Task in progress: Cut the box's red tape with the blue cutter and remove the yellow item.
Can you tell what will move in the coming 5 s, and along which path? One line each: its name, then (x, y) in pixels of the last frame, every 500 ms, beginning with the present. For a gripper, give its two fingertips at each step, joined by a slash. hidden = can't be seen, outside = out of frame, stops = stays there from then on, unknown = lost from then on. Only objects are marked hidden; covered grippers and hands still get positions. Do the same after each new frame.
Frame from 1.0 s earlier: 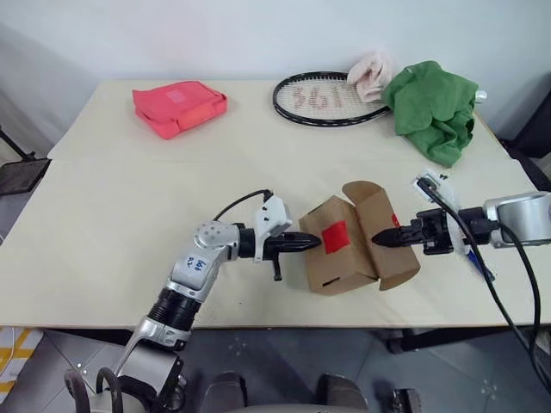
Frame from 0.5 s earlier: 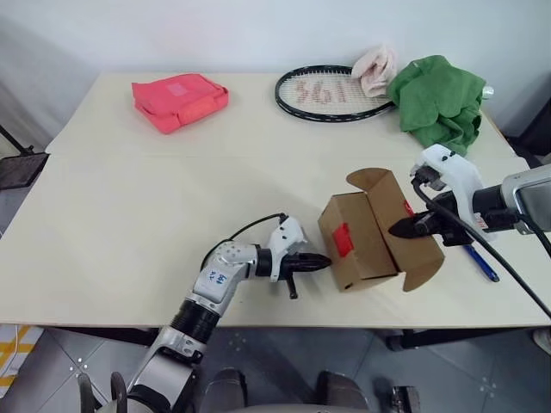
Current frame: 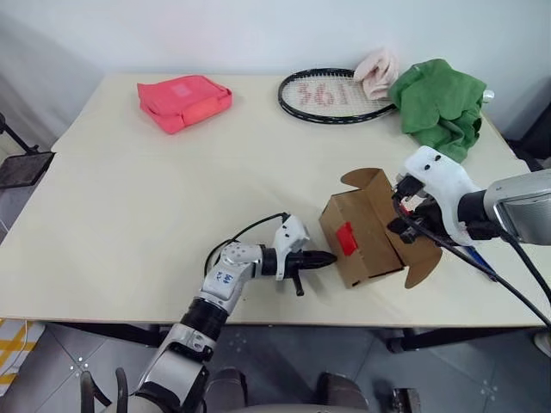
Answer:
cardboard box with red tape: (379, 231) (370, 236) (364, 240) (376, 243) (385, 246) (376, 246) (369, 247) (369, 245) (377, 244) (381, 244) (384, 244)
yellow plush toy: hidden hidden hidden hidden (350, 259) (340, 261) (333, 262) (332, 259) (332, 261) stops
left gripper: (337, 257)/(335, 260) (329, 245)/(327, 248) (344, 240)/(342, 242) (357, 252)/(356, 254) (337, 252)/(335, 255) (320, 261)/(318, 264) (307, 271)/(305, 274) (296, 261)/(296, 266) (243, 234)/(250, 256) (212, 235)/(222, 263) (264, 240)/(272, 269)
right gripper: (387, 225)/(389, 229) (382, 225)/(384, 229) (377, 225)/(380, 230) (397, 232)/(399, 237) (424, 238)/(426, 242) (415, 240)/(417, 245) (405, 245)/(408, 249) (410, 237)/(408, 245) (454, 194)/(430, 219) (450, 204)/(429, 250) (447, 219)/(427, 270)

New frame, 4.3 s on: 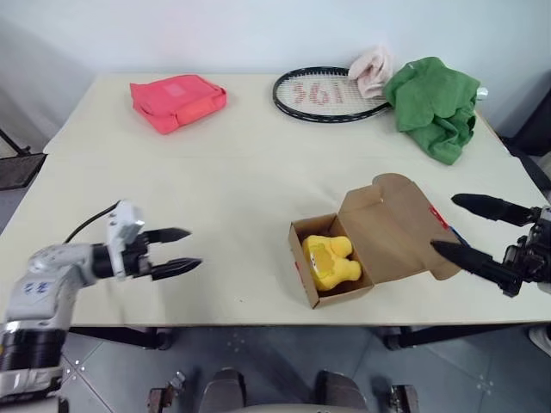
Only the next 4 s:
yellow plush toy: (331, 262) (335, 262) (338, 263) (340, 264) (331, 232) (323, 200) (279, 185) (185, 211) (167, 215)
left gripper: (191, 232)/(202, 261) (243, 238)/(252, 267) (296, 243)/(301, 273) (338, 251)/(342, 280) (328, 221)/(331, 240) (318, 190)/(320, 201) (273, 177)/(275, 181) (167, 205)/(180, 216) (114, 240)/(134, 260)
right gripper: (451, 199)/(430, 242) (448, 213)/(427, 262) (446, 227)/(425, 282) (444, 243)/(424, 301) (439, 240)/(419, 298) (433, 237)/(413, 296) (410, 236)/(393, 296) (358, 237)/(349, 295) (375, 233)/(364, 285)

